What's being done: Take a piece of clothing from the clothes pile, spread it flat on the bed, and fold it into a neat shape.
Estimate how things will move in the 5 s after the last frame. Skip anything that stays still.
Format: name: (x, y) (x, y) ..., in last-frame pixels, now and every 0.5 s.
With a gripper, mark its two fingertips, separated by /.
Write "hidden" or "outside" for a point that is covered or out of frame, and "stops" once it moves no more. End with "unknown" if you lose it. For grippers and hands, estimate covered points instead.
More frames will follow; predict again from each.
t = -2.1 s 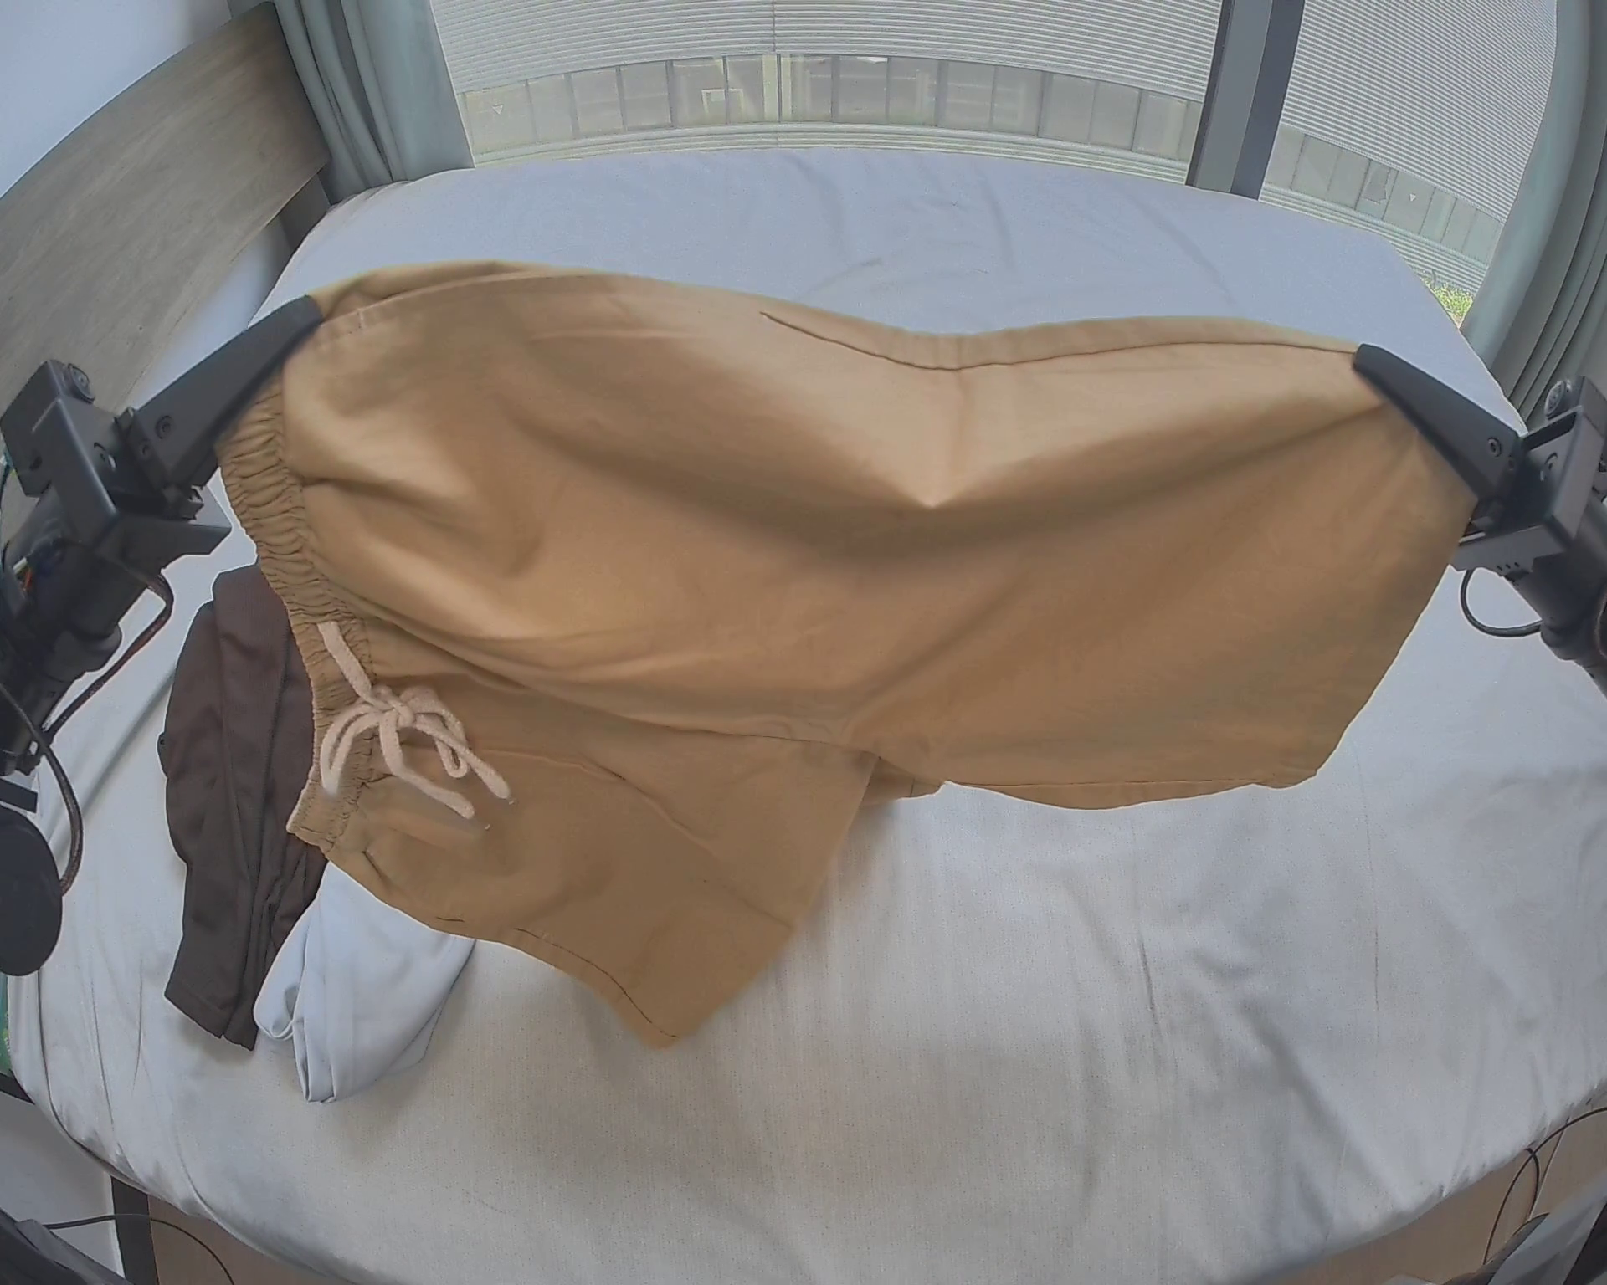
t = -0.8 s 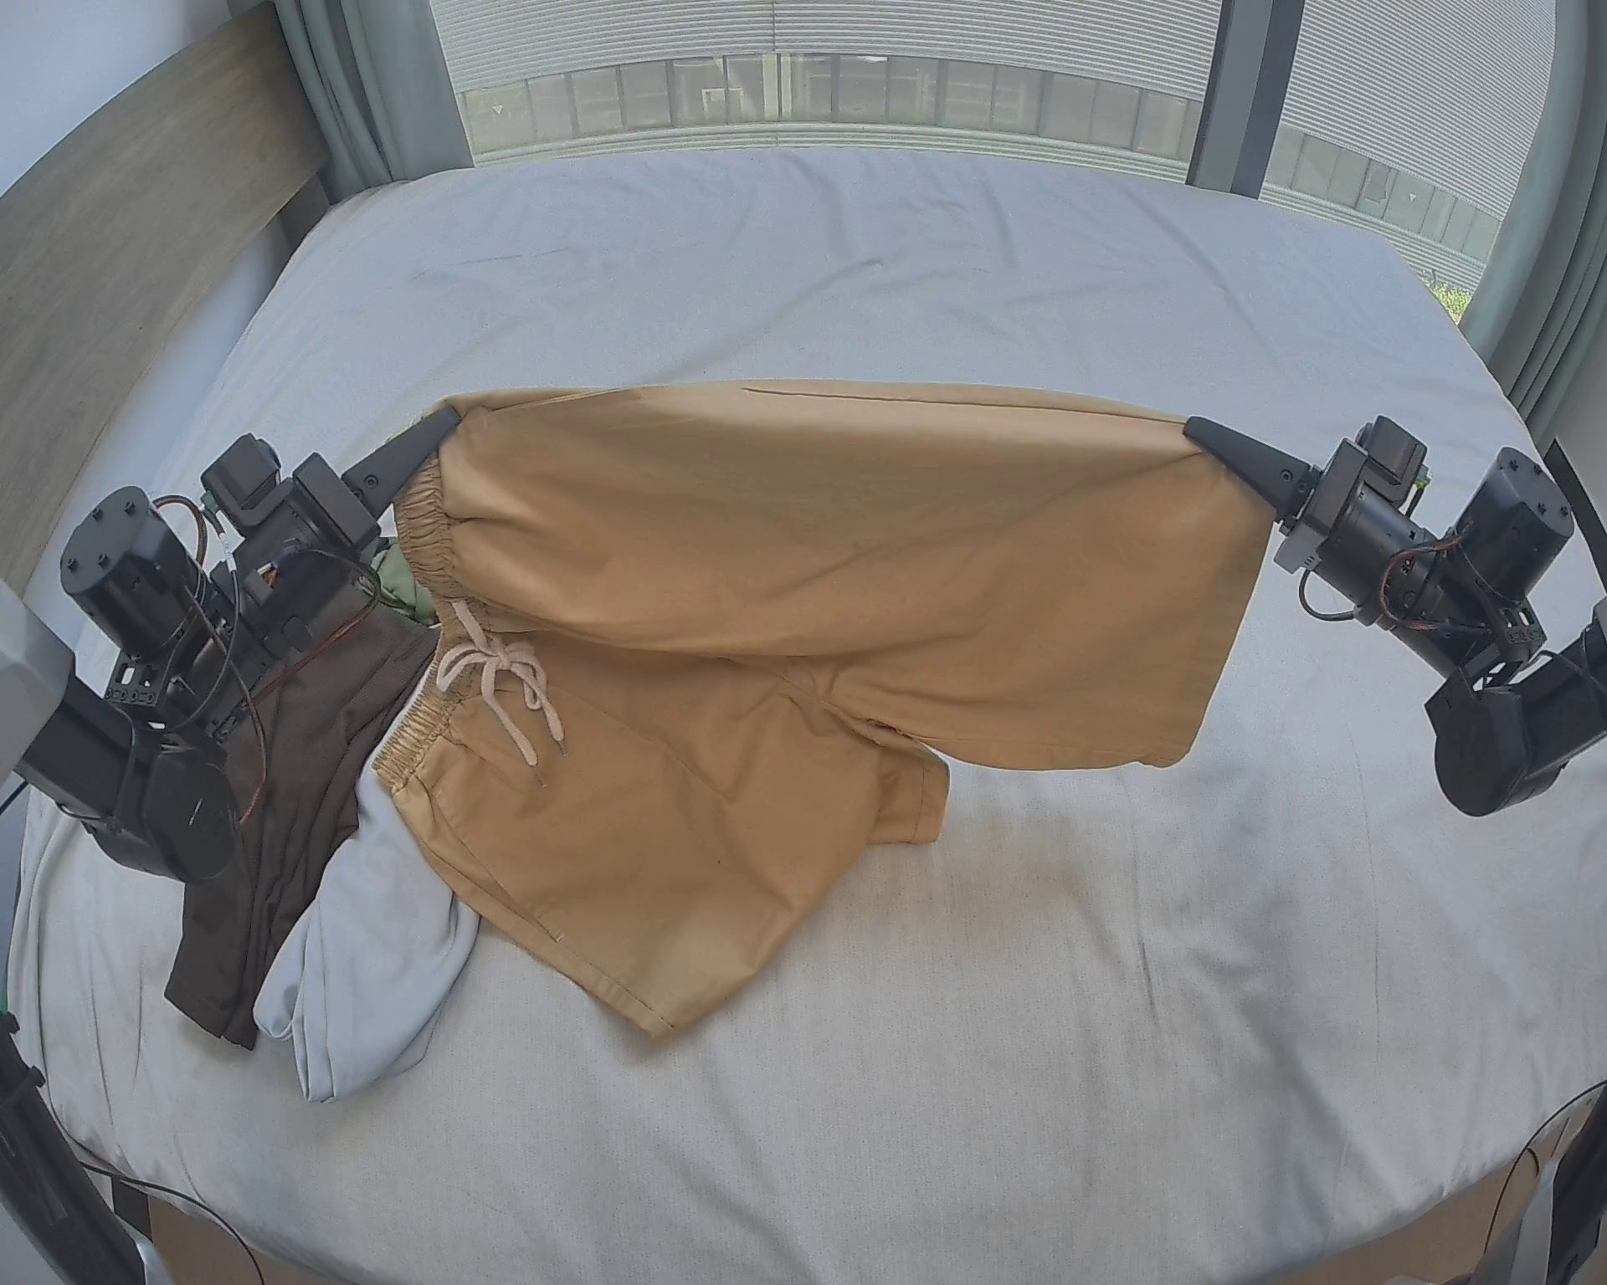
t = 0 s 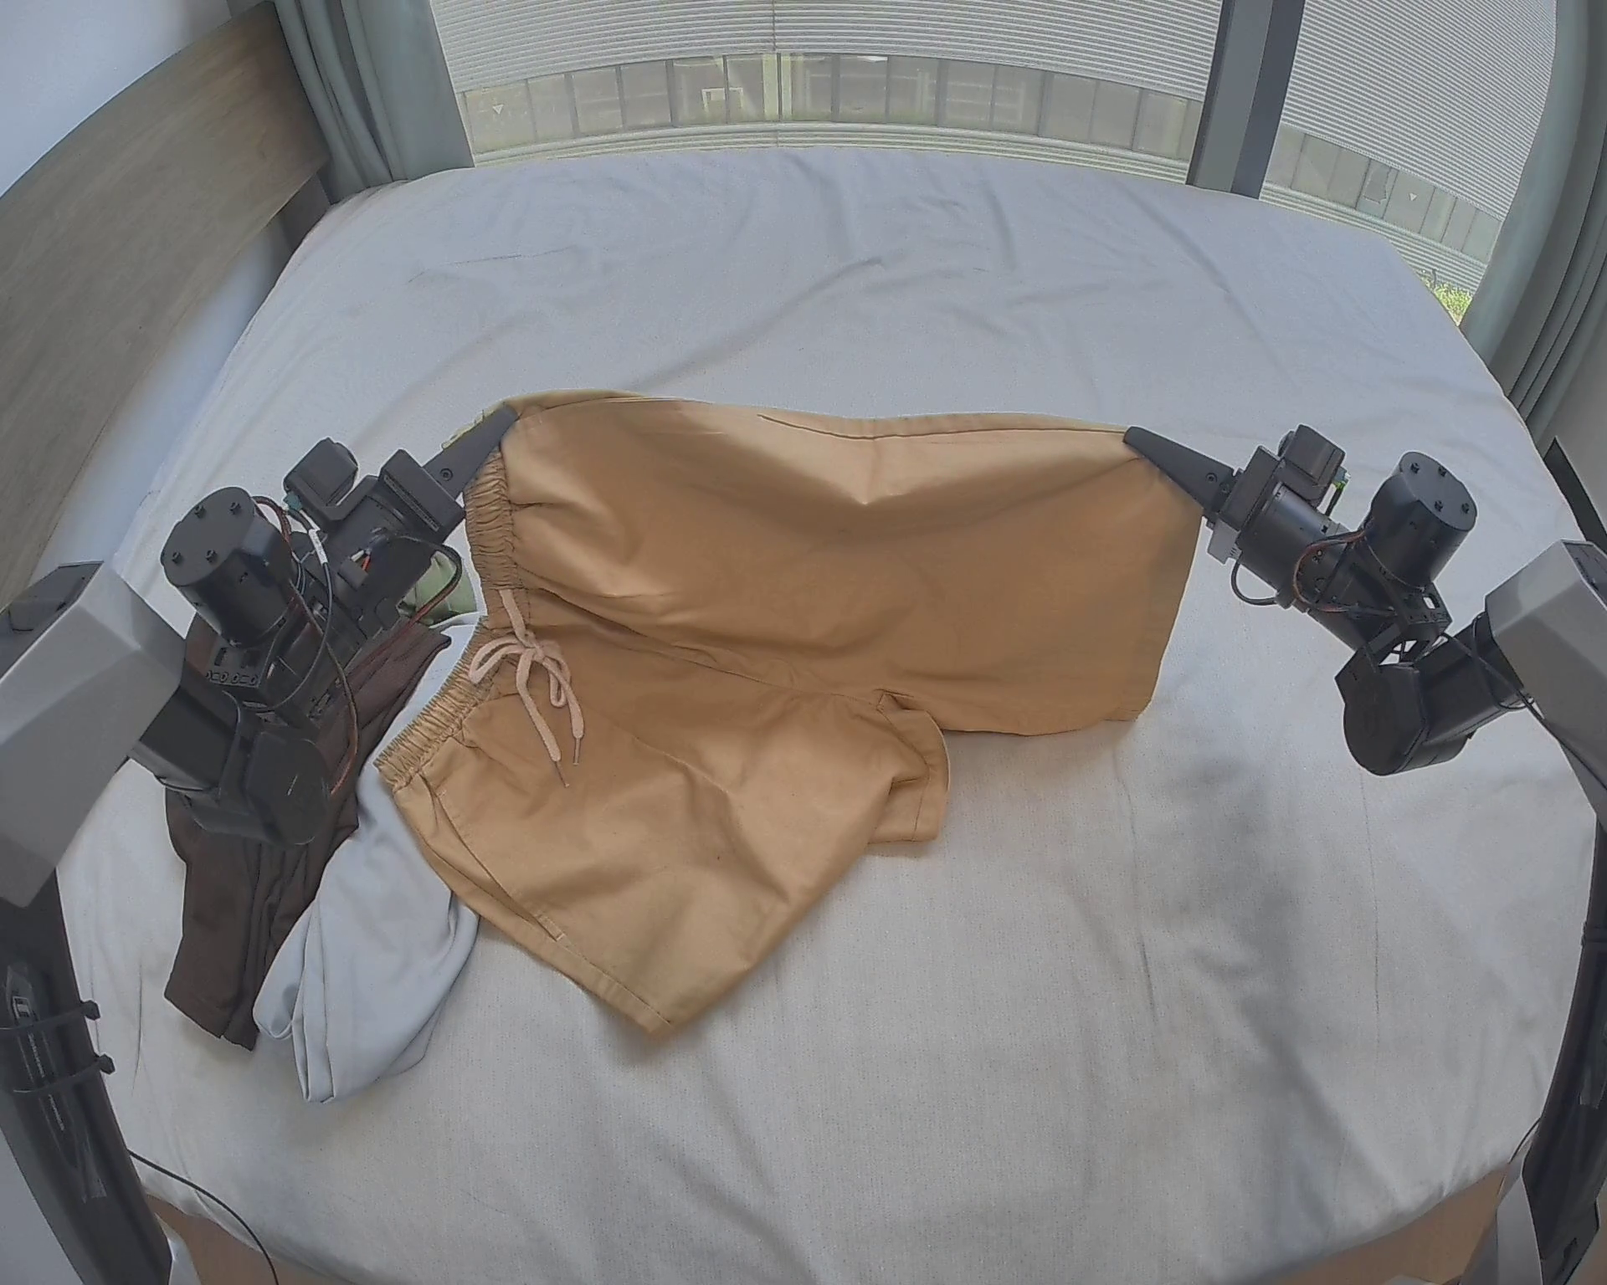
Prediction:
tan drawstring shorts: (756, 663) (751, 665) (748, 673) (745, 682) (742, 692) stops
robot's left gripper: (504, 418)/(506, 415) (516, 420)/(519, 417) (513, 437)/(516, 433) (495, 450)/(534, 401) (459, 467)/(497, 409) (468, 584)/(521, 566) (486, 603)/(546, 599) (499, 614)/(560, 611) (502, 618)/(563, 615) (512, 626)/(574, 624) (520, 634)/(582, 632)
robot's right gripper: (1134, 428)/(1134, 430) (1111, 441)/(1111, 443) (1100, 456)/(1100, 458) (1102, 424)/(1111, 461) (1113, 470)/(1126, 506) (1022, 665)/(1049, 664) (974, 760)/(1013, 741) (940, 806)/(983, 788) (908, 813)/(961, 800) (894, 830)/(942, 817) (916, 834)/(919, 834)

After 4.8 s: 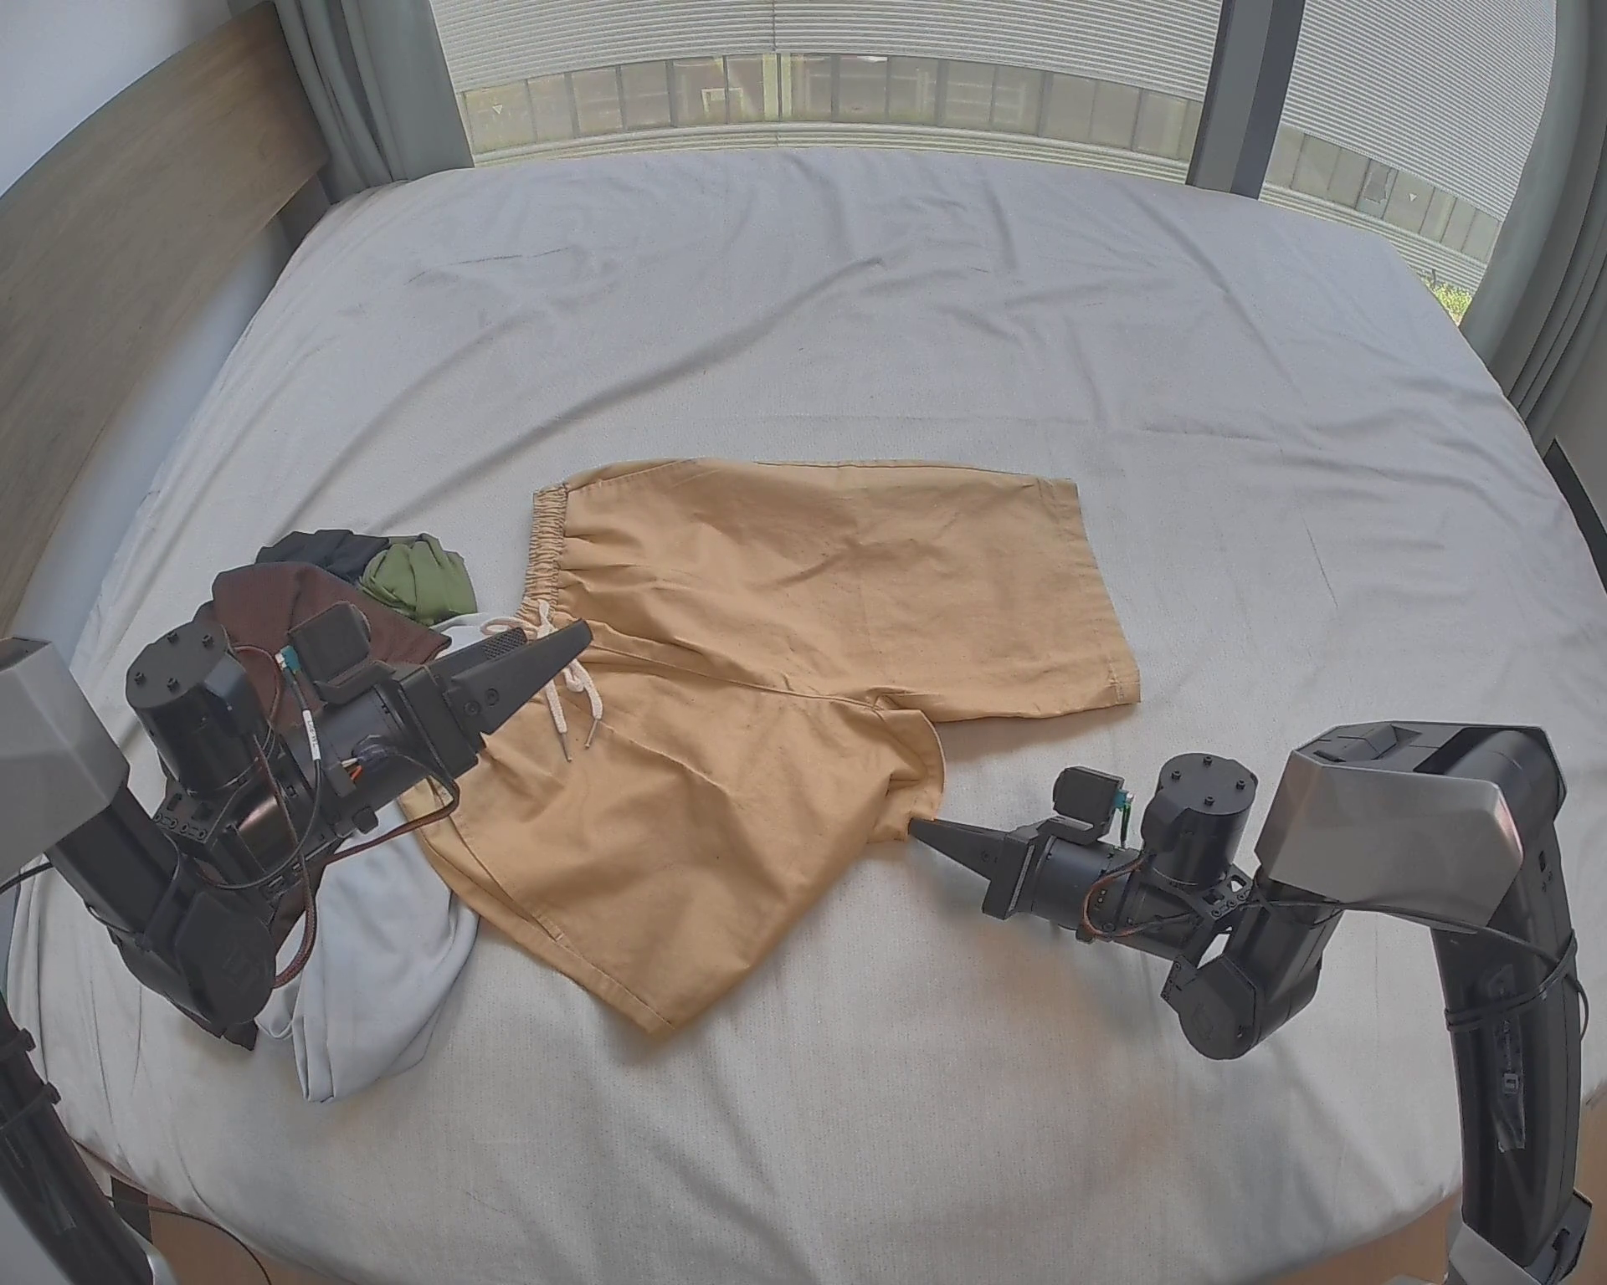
robot's left gripper: (519, 632)/(580, 631) (521, 635)/(582, 633) (521, 636)/(582, 633) (522, 639)/(584, 637) (528, 643)/(590, 642) (535, 648)/(598, 647) (538, 653)/(601, 652) (546, 660)/(610, 661) stops
robot's right gripper: (915, 818)/(918, 817) (917, 828)/(920, 827) (939, 744)/(941, 744) (925, 736)/(927, 736) (918, 749)/(977, 746) (923, 833)/(987, 786) (920, 849)/(982, 784) (941, 820)/(951, 809) (948, 841)/(952, 837) (966, 783)/(968, 780) (992, 730)/(995, 728)

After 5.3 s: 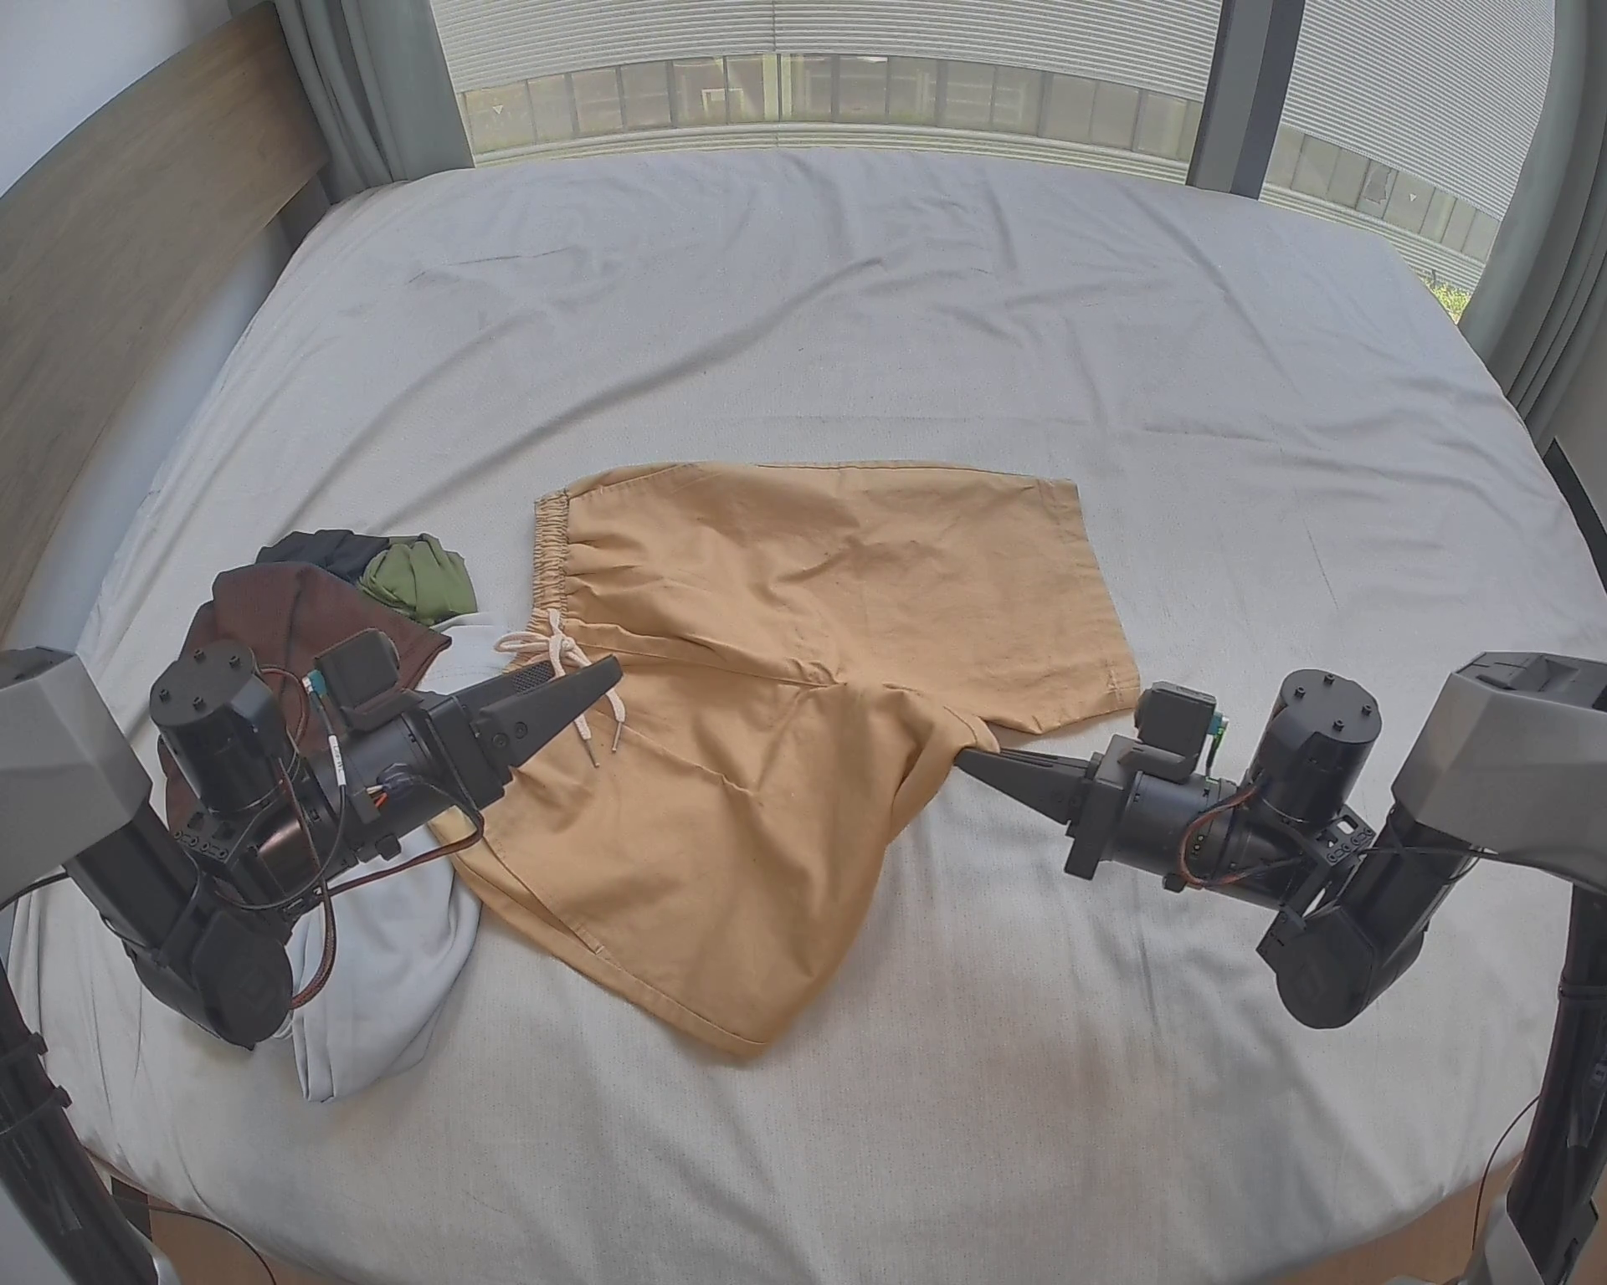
tan drawstring shorts: (766, 708) (762, 703) (754, 693) (748, 685) stops
robot's left gripper: (548, 666)/(612, 667) (546, 672)/(610, 673) (551, 675)/(615, 678) (563, 687)/(628, 690) (568, 695)/(634, 698) stops
robot's right gripper: (964, 747)/(967, 745) (865, 673)/(868, 672) (791, 654)/(794, 654) (788, 654)/(792, 654) (813, 638)/(817, 638) (812, 631)/(842, 635) (844, 582)/(909, 595) (870, 661)/(941, 664) (845, 706)/(919, 705) (804, 764)/(880, 757) (761, 753)/(831, 745)

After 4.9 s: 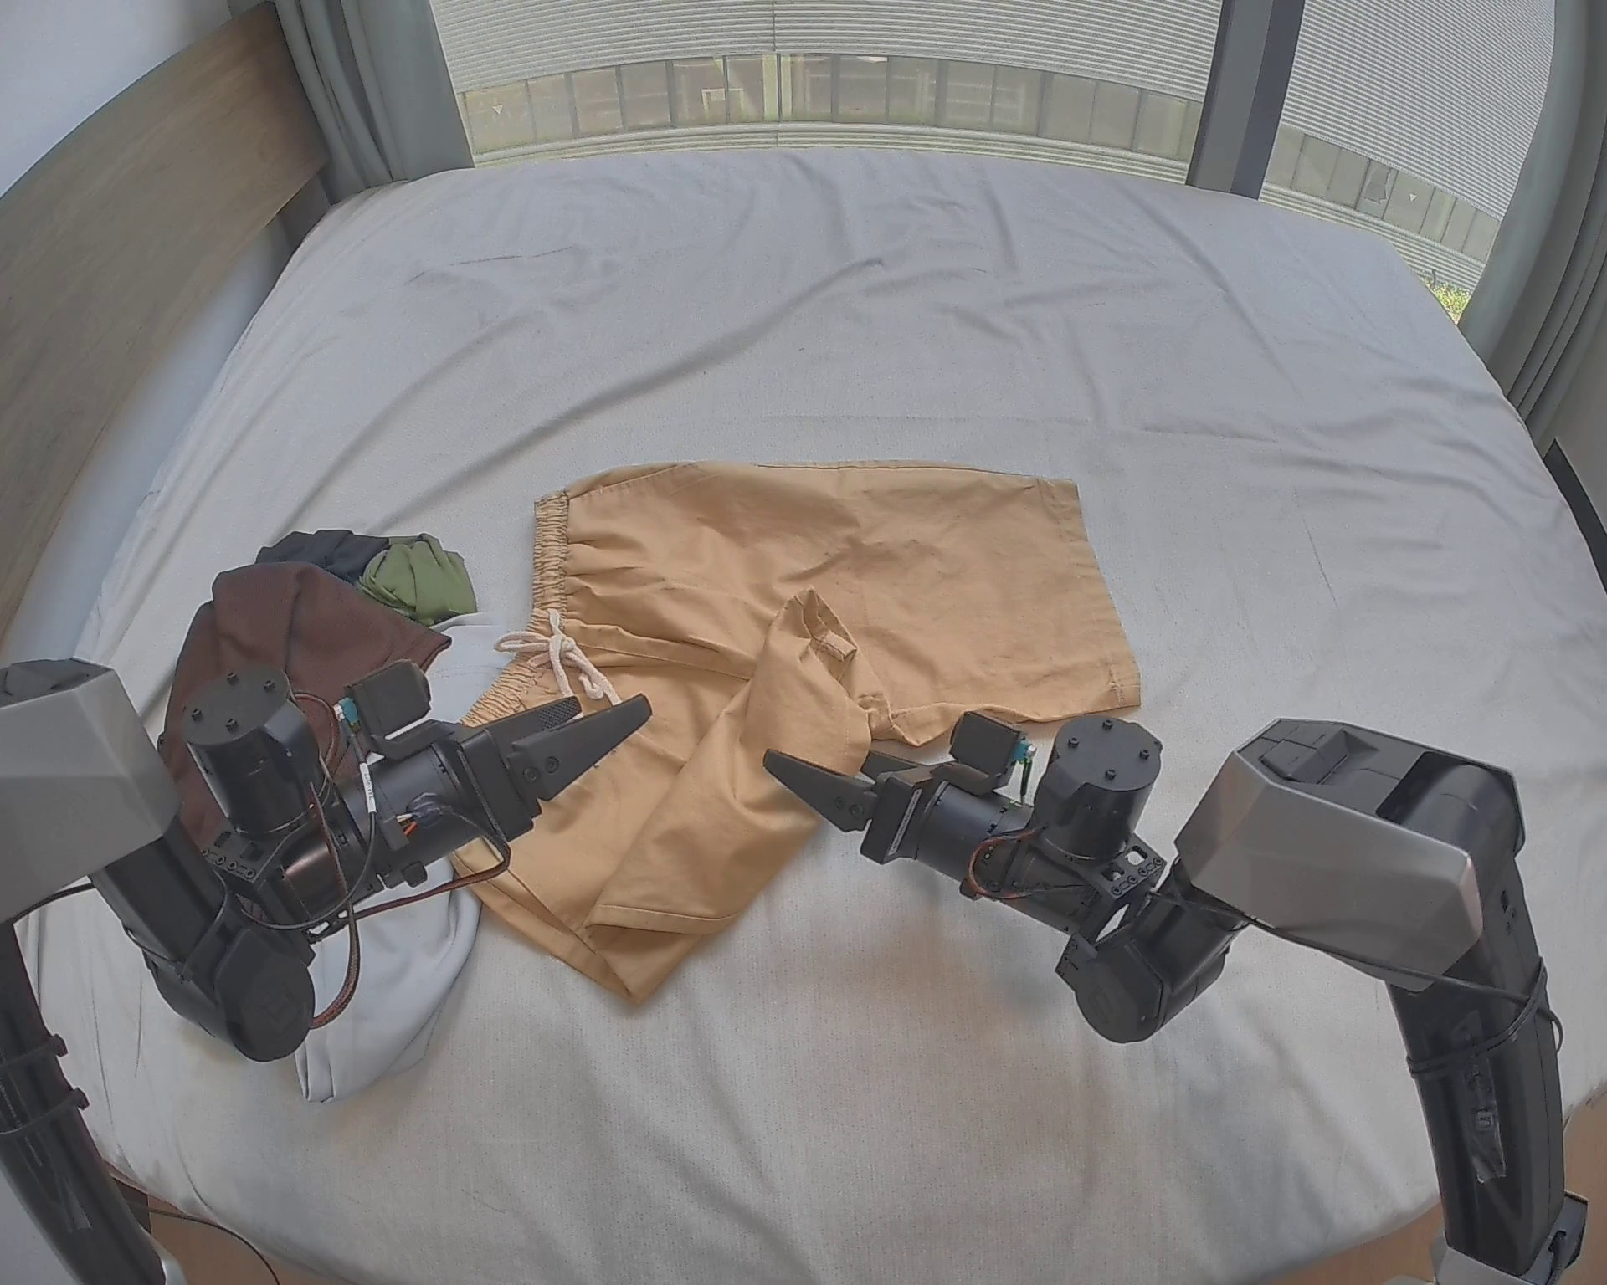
tan drawstring shorts: (746, 683) (746, 683) (746, 683) (748, 685) (750, 687) (753, 690) (767, 700) (788, 711) (811, 719) (826, 724) (834, 728)
robot's left gripper: (575, 702)/(641, 706) (575, 703)/(641, 708) (577, 704)/(644, 709) (578, 706)/(645, 711) (581, 714)/(648, 719) (582, 717)/(649, 722) (586, 720)/(654, 725) (592, 725)/(660, 731) (598, 733)/(667, 740) stops
robot's right gripper: (773, 749)/(844, 741) (762, 773)/(828, 768) (757, 780)/(816, 773) (756, 783)/(813, 777) (749, 816)/(812, 792) (798, 793)/(802, 791) (893, 780)/(897, 779) (1005, 769)/(1008, 769) (1077, 796)/(1080, 797) (1107, 823)/(1111, 823) (1123, 831)/(1126, 832)

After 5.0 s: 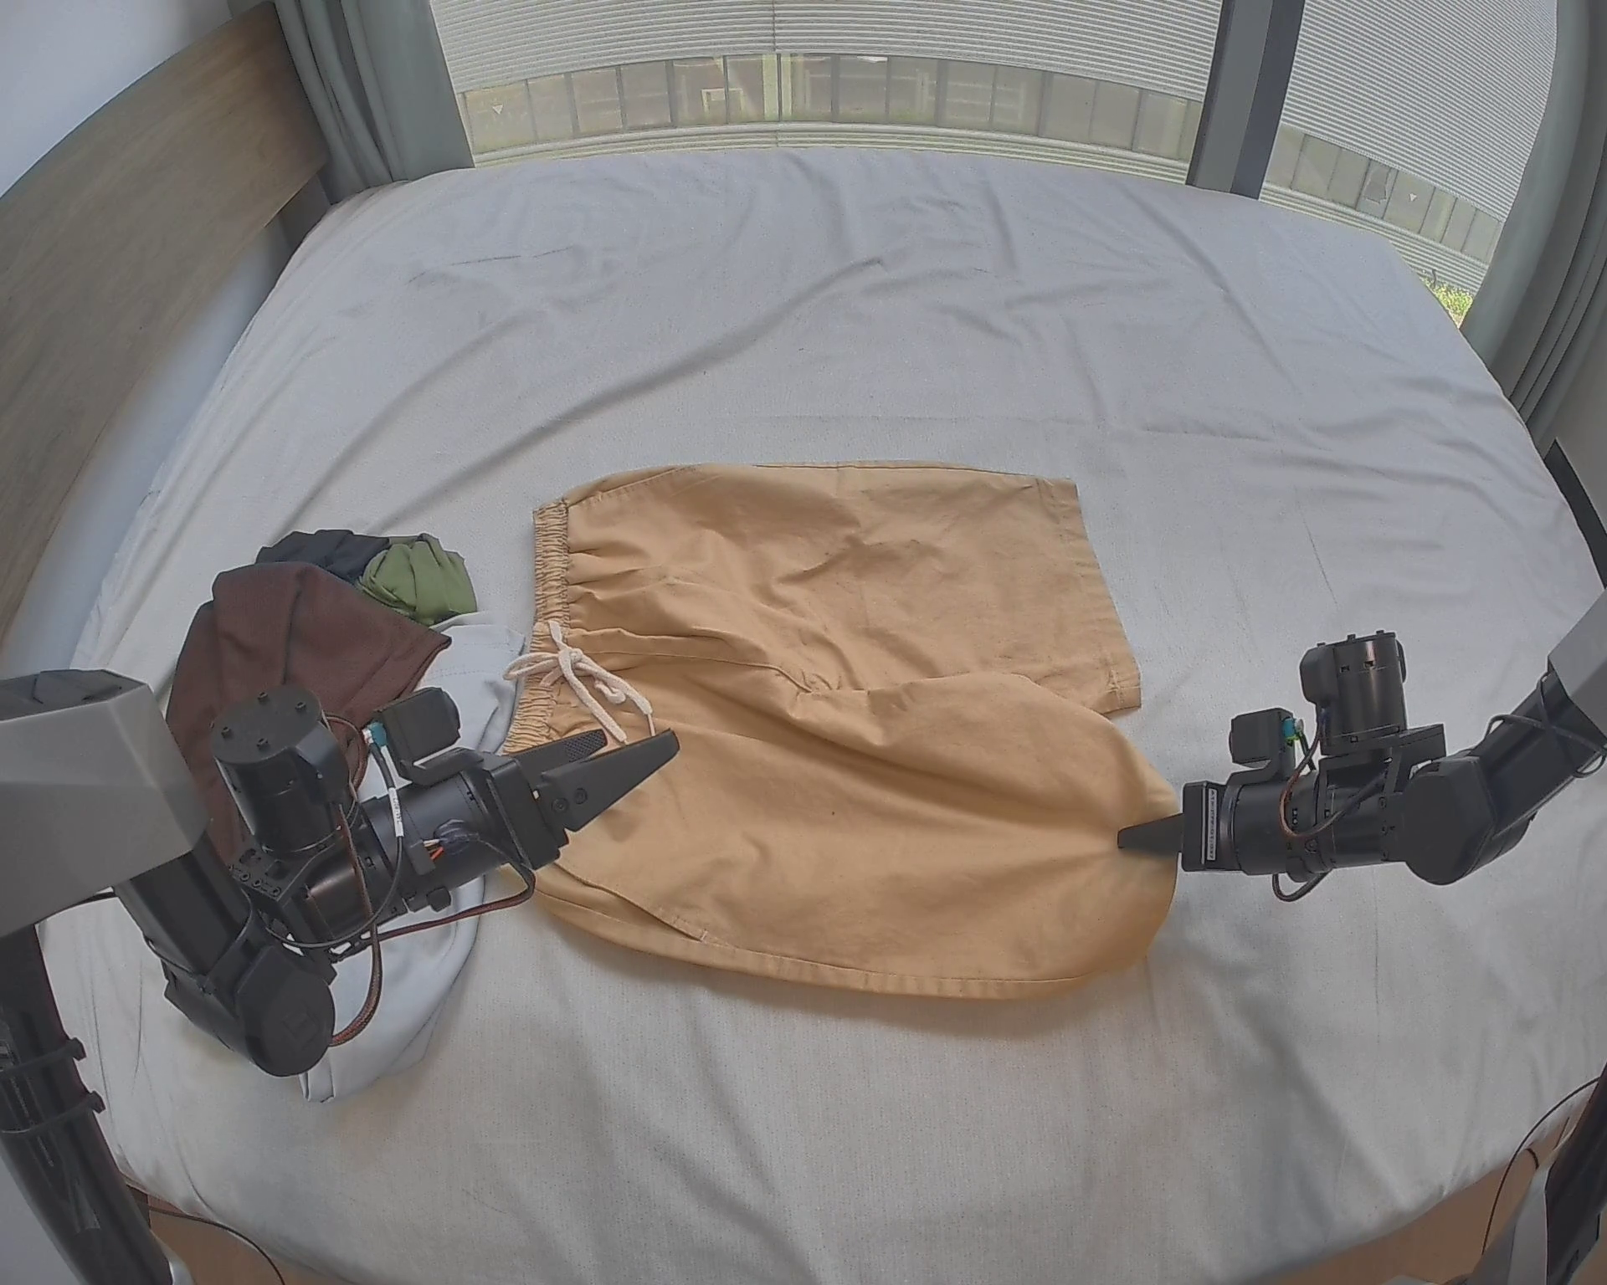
robot's left gripper: (601, 734)/(669, 741) (600, 732)/(669, 739) (608, 741)/(677, 748) (603, 735)/(672, 742) (606, 737)/(675, 745) (607, 738)/(676, 745) (608, 740)/(677, 748) (608, 739)/(677, 747) (593, 741)/(663, 753) (550, 759)/(618, 766) (503, 809)/(567, 805)
robot's right gripper: (1123, 831)/(1126, 832) (1128, 834)/(1132, 835) (1079, 809)/(1157, 808) (1069, 745)/(1140, 763) (1049, 750)/(1109, 787) (1039, 749)/(1094, 790) (1072, 650)/(1113, 706) (1085, 652)/(1125, 708) (1114, 605)/(1148, 664) (1107, 579)/(1140, 640) (1057, 597)/(1096, 646)

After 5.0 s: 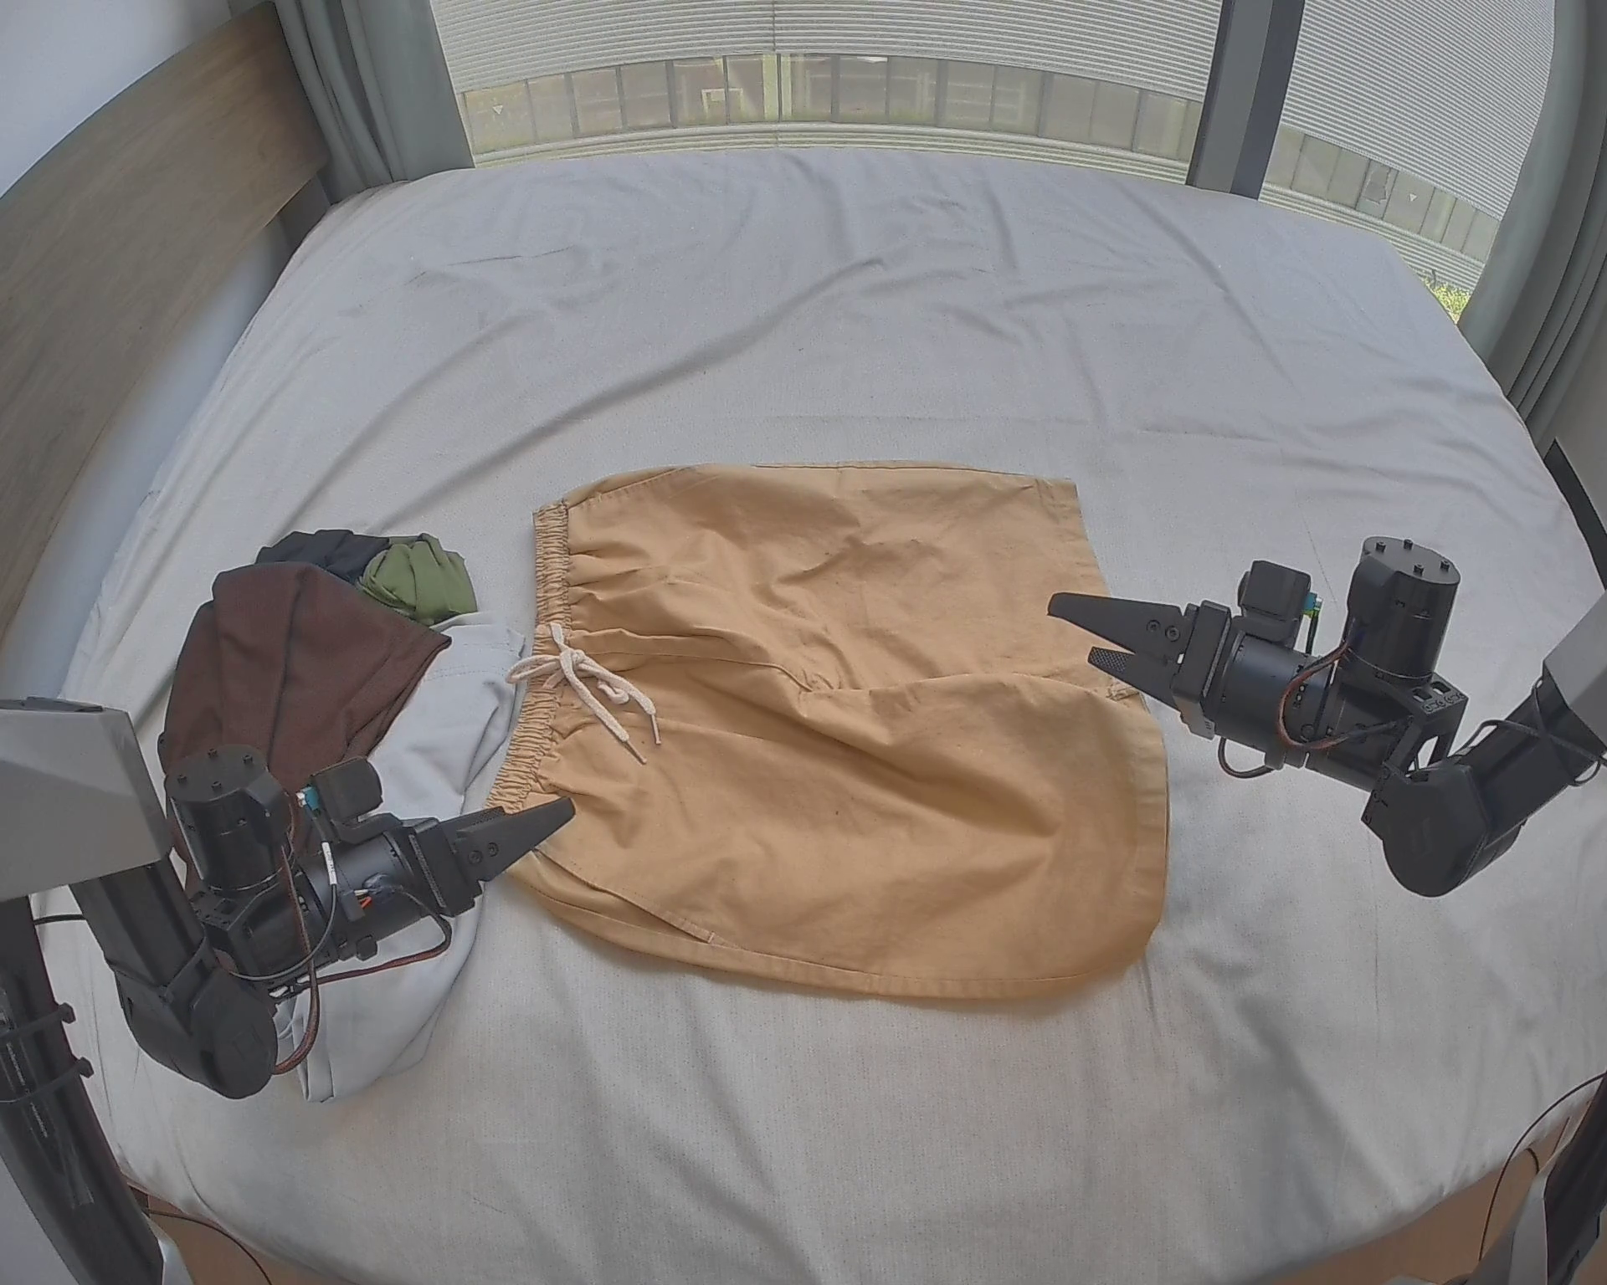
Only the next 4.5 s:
robot's left gripper: (503, 809)/(567, 805) (474, 835)/(536, 824) (462, 852)/(522, 837) (478, 836)/(532, 809) (506, 829)/(510, 827) stops
robot's right gripper: (1057, 597)/(1096, 646) (1056, 596)/(1096, 644) (1052, 597)/(1092, 646) (1050, 599)/(1090, 647) (1047, 615)/(1088, 661) (1056, 827)/(1121, 812) (1126, 921)/(1190, 885) (1094, 973)/(1159, 932) (1076, 994)/(1130, 955) (1104, 973)/(1108, 970)

